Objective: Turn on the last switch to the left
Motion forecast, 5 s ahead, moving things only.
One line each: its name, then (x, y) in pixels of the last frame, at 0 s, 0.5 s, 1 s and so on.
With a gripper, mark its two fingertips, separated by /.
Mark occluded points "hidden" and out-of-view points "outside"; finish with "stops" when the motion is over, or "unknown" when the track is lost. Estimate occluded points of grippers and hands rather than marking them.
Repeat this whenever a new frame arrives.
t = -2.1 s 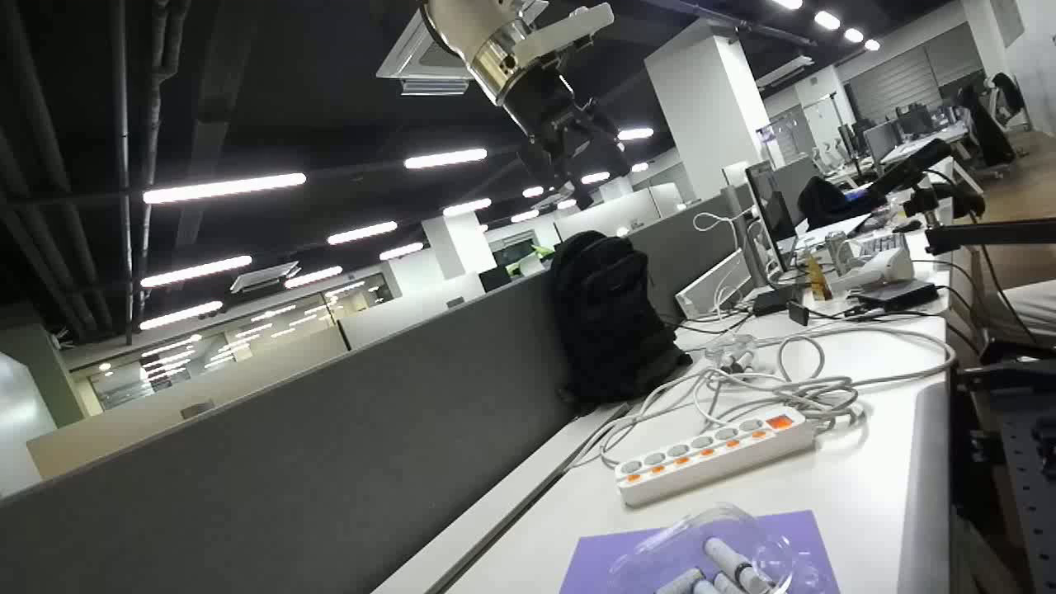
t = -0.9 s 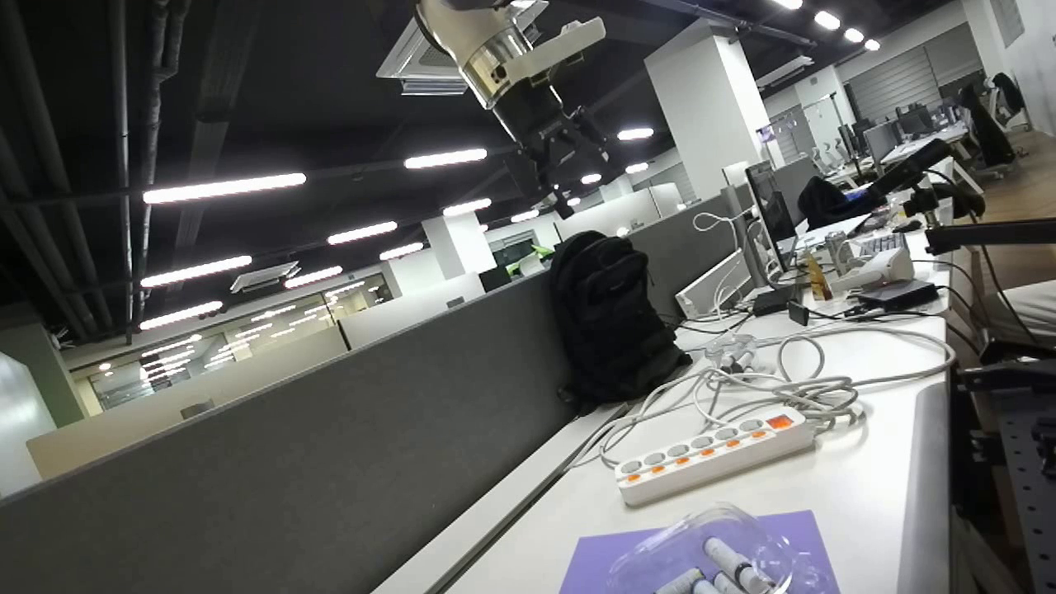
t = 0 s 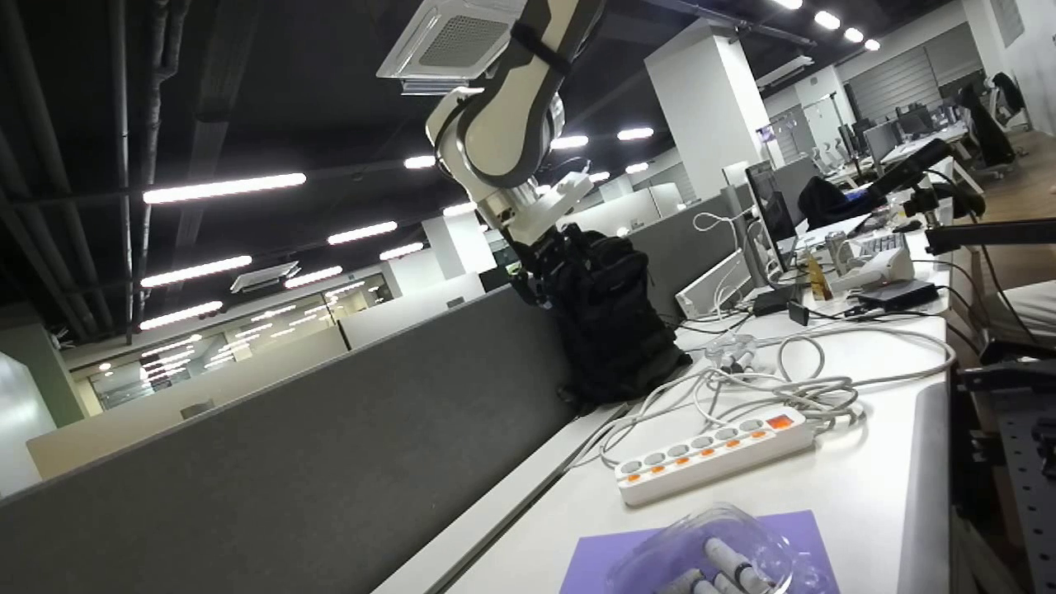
gripper: (588, 283)/(559, 313) (570, 327)/(558, 339) (555, 360)/(554, 360) (557, 362)/(557, 362) (557, 387)/(557, 387) (570, 417)/(569, 417) (581, 440)/(581, 440) (599, 463)/(599, 463) (608, 466)/(608, 466) (615, 472)/(615, 472) (620, 481)/(620, 481)

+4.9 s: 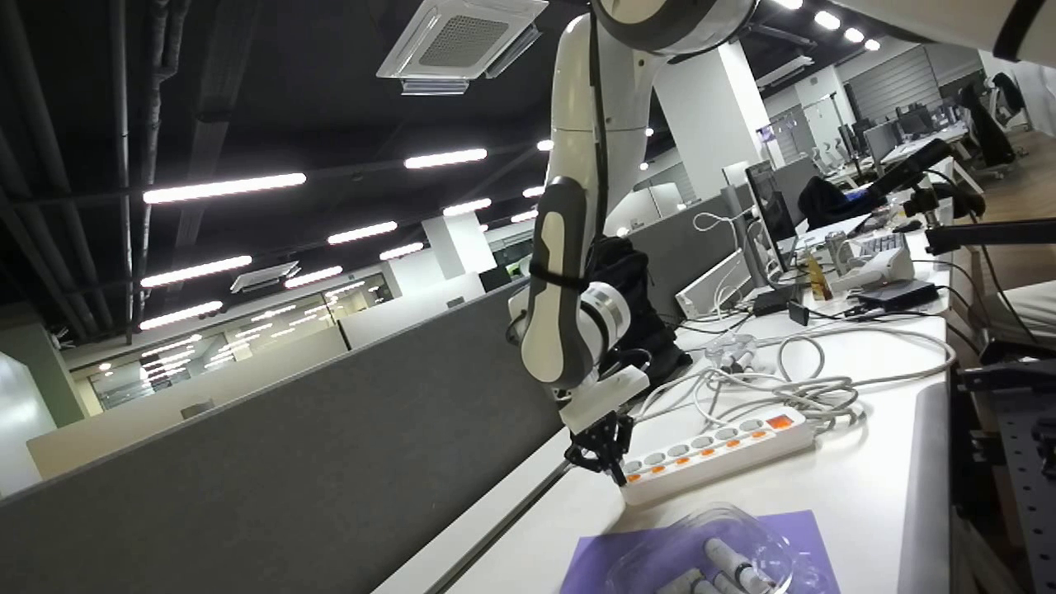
gripper: (620, 480)/(619, 480) (621, 482)/(621, 482) (617, 473)/(616, 473) (615, 463)/(615, 463) (626, 470)/(626, 470) (627, 470)/(626, 470) (625, 473)/(625, 473) (622, 475)/(621, 475) (621, 476)/(621, 476) (620, 476)/(620, 477) (628, 481)/(608, 499)

